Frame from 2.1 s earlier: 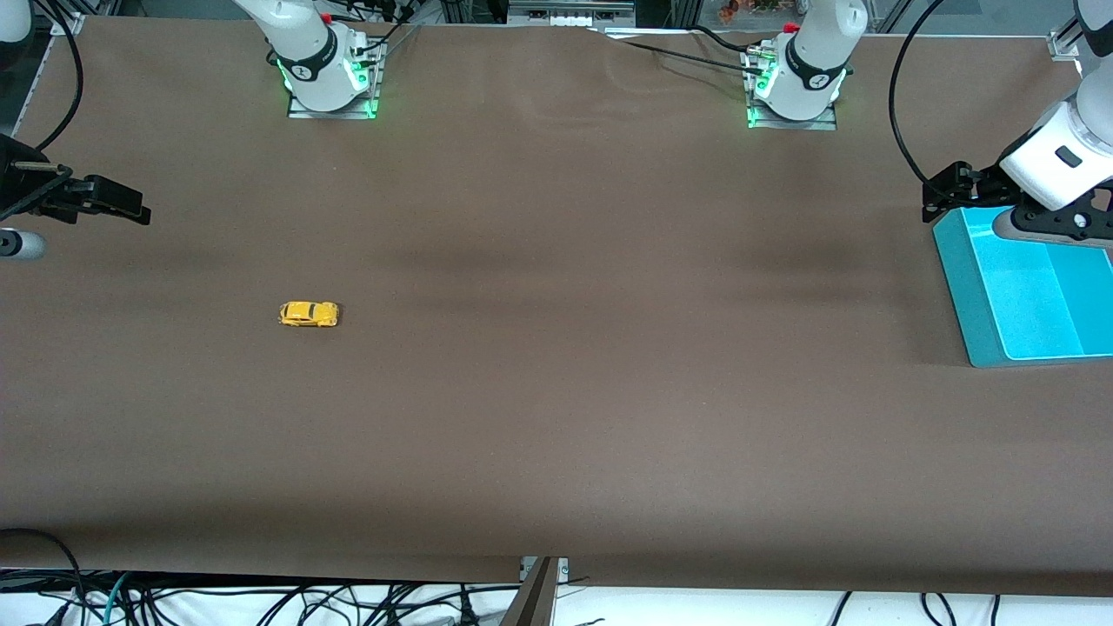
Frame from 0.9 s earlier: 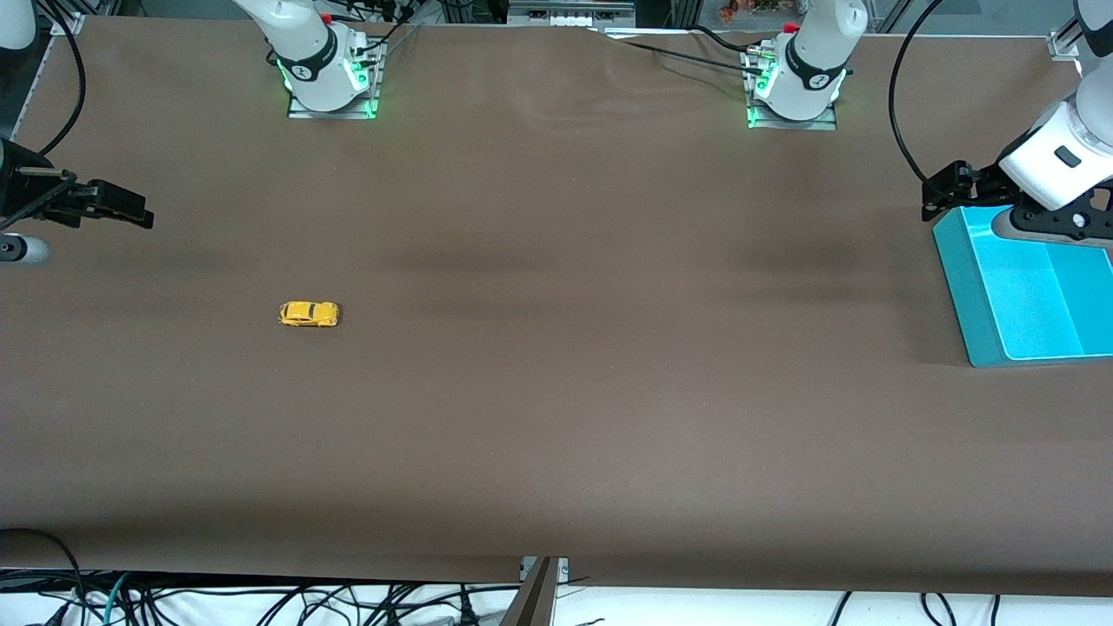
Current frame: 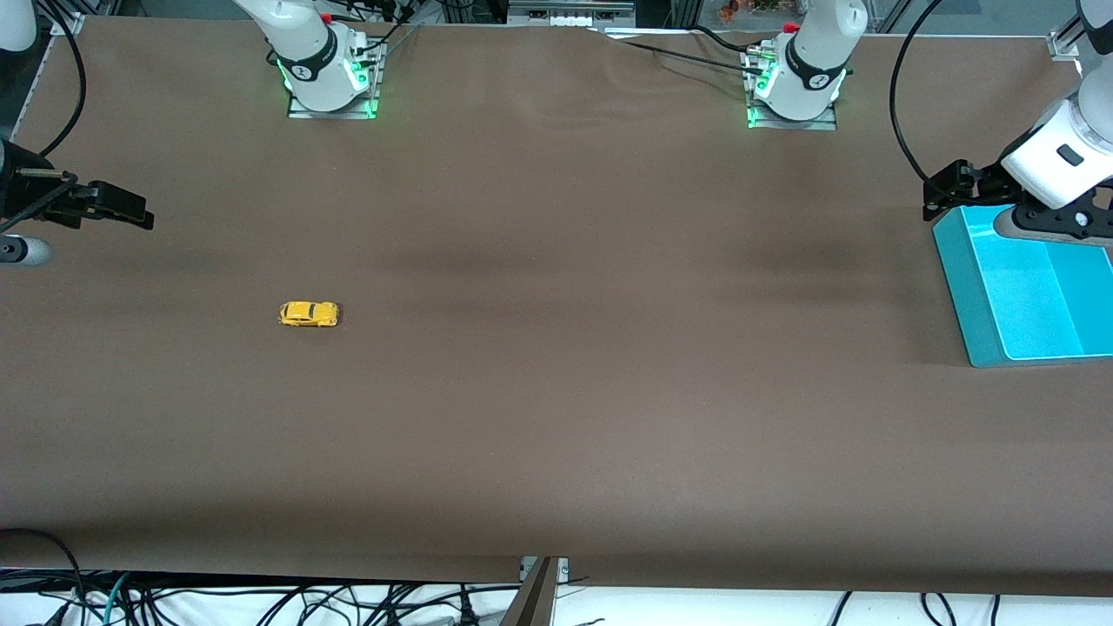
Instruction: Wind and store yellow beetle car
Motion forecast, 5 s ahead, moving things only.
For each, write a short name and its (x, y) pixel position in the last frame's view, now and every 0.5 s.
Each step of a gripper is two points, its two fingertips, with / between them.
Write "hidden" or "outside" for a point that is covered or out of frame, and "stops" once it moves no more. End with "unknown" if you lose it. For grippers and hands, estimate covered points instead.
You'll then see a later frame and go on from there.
yellow beetle toy car: (310, 315) (310, 315) (310, 315) (310, 315) (310, 315) (309, 315) (309, 316) (308, 317) (307, 318) (289, 318) (237, 317)
robot's right gripper: (82, 221)/(148, 222) (94, 227)/(159, 227) (169, 252)/(229, 243) (232, 310)/(273, 276) (274, 341)/(296, 296) (291, 350)/(303, 305) (294, 343)/(303, 300) (294, 340)/(301, 298) (299, 328)/(302, 310) (285, 328)/(288, 309) (214, 324)/(218, 306)

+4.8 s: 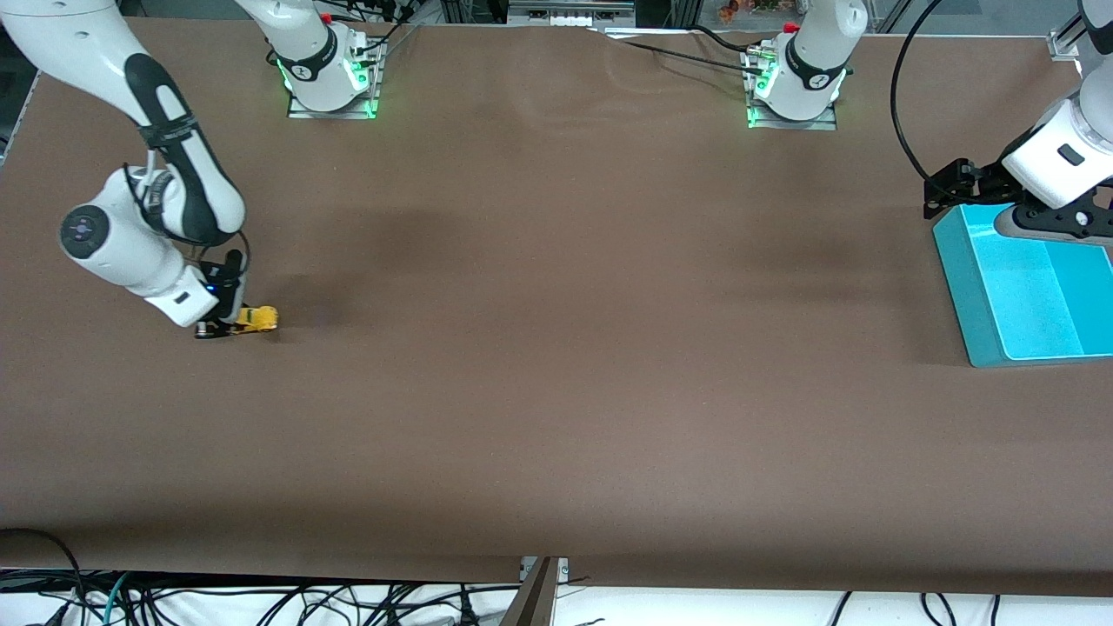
yellow beetle toy car: (249, 318) (214, 315) (345, 307) (484, 299) (622, 288) (759, 274) (896, 260) (910, 259) stops
robot's left gripper: (929, 211)/(999, 218) (930, 211)/(999, 218) (929, 210)/(999, 217) (930, 208)/(999, 215) (928, 203)/(997, 209) (920, 197)/(988, 204) (917, 191)/(984, 203) (907, 182)/(960, 214) (920, 207)/(949, 249) (915, 227)/(936, 267) (896, 238)/(914, 276)
robot's right gripper: (237, 327)/(240, 309) (202, 323)/(206, 305) (208, 335)/(216, 295) (202, 343)/(210, 300) (188, 356)/(210, 310) (197, 344)/(233, 305) (201, 321)/(250, 300) (159, 286)/(218, 270) (97, 264)/(167, 251) (64, 234)/(141, 222) (81, 208)/(155, 203)

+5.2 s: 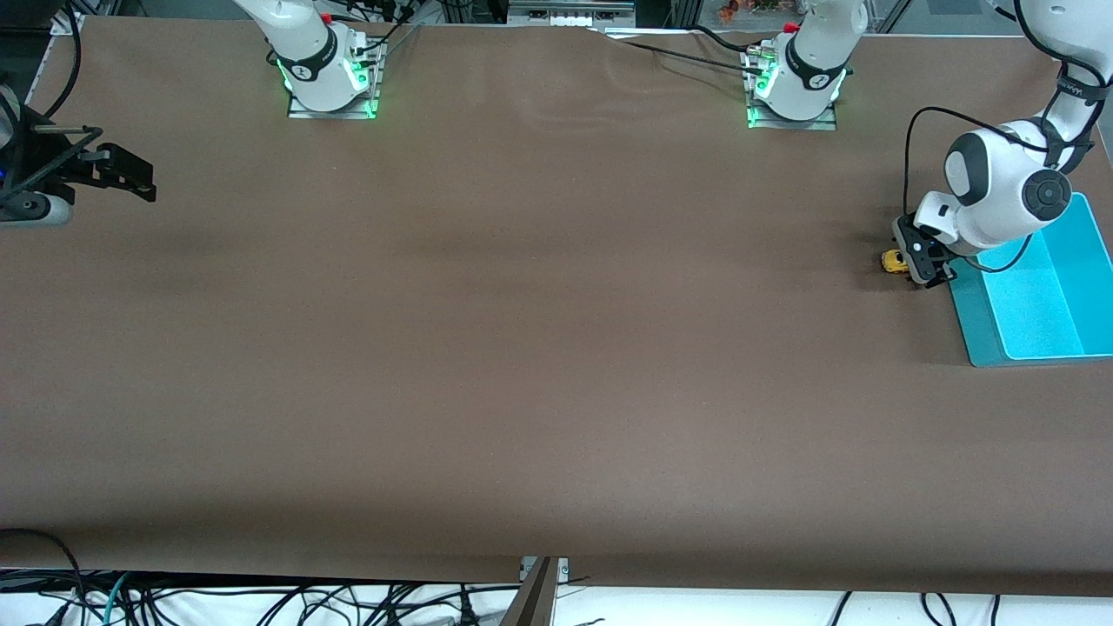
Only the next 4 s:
yellow beetle toy car: (910, 259) (914, 260) (920, 262) (999, 254) (1030, 261) (1011, 273) (1007, 273) hidden hidden
robot's left gripper: (898, 241)/(913, 276) (904, 256)/(911, 276) (904, 255)/(909, 277) (1017, 231)/(1021, 255) (1028, 254)/(1032, 276) (1013, 258)/(1019, 292) (1074, 230)/(1088, 281) (986, 237)/(1017, 289) (898, 237)/(951, 275)
robot's right gripper: (76, 198)/(149, 195) (79, 200)/(152, 197) (88, 216)/(159, 213) stops

